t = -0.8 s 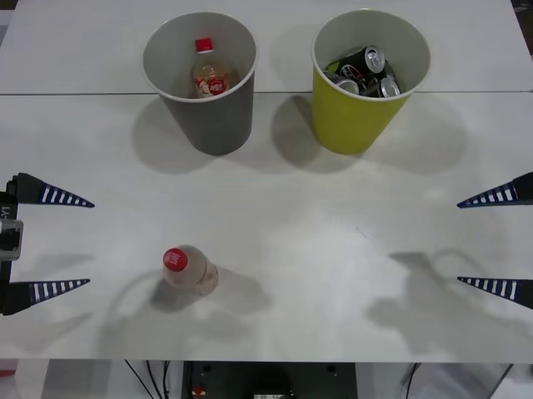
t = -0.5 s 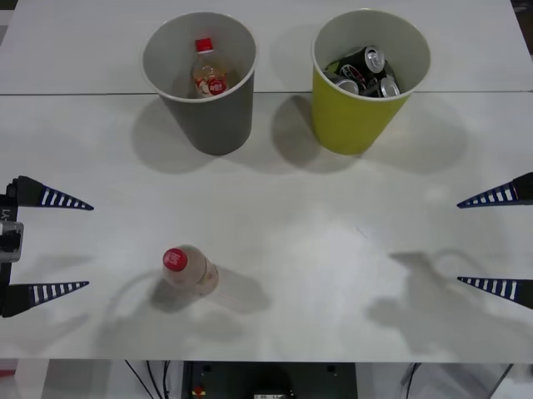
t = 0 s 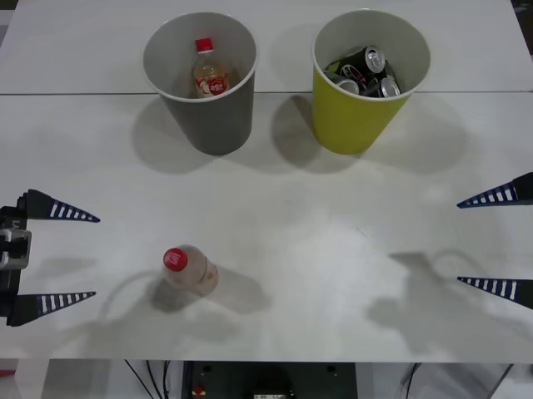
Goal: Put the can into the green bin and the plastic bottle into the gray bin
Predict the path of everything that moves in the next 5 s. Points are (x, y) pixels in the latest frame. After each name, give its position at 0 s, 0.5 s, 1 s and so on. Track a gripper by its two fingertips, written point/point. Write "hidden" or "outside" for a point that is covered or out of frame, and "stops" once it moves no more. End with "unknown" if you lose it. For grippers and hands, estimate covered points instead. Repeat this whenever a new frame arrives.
clear plastic bottle with red cap: (192, 271) (192, 271) (192, 271) (192, 271) (192, 271) (192, 271) (195, 267) (197, 257) (185, 247) (130, 225) (76, 175)
robot's left gripper: (90, 292)/(94, 225) (117, 303)/(119, 239) (138, 309)/(137, 247) (164, 304)/(158, 245) (188, 300)/(179, 242) (211, 293)/(199, 238) (223, 282)/(213, 237) (219, 265)/(217, 253) (203, 254)/(201, 242) (152, 236)/(150, 225) (95, 197)/(93, 187)

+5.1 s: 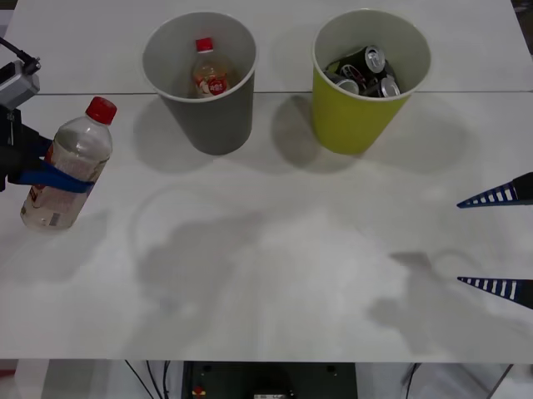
clear plastic bottle with red cap: (68, 169) (98, 101) (130, 40) (173, 22) (187, 14) (201, 34) (211, 66) (217, 68) stops
robot's left gripper: (91, 189)/(88, 179) (106, 102)/(100, 93) (143, 46)/(136, 38) (187, 23)/(178, 15) (209, 7)/(199, 0) (221, 12)/outside (199, 22)/outside (134, 61)/(109, 30) (92, 135)/(77, 83) (63, 213)/(69, 146) (68, 259)/(77, 190)

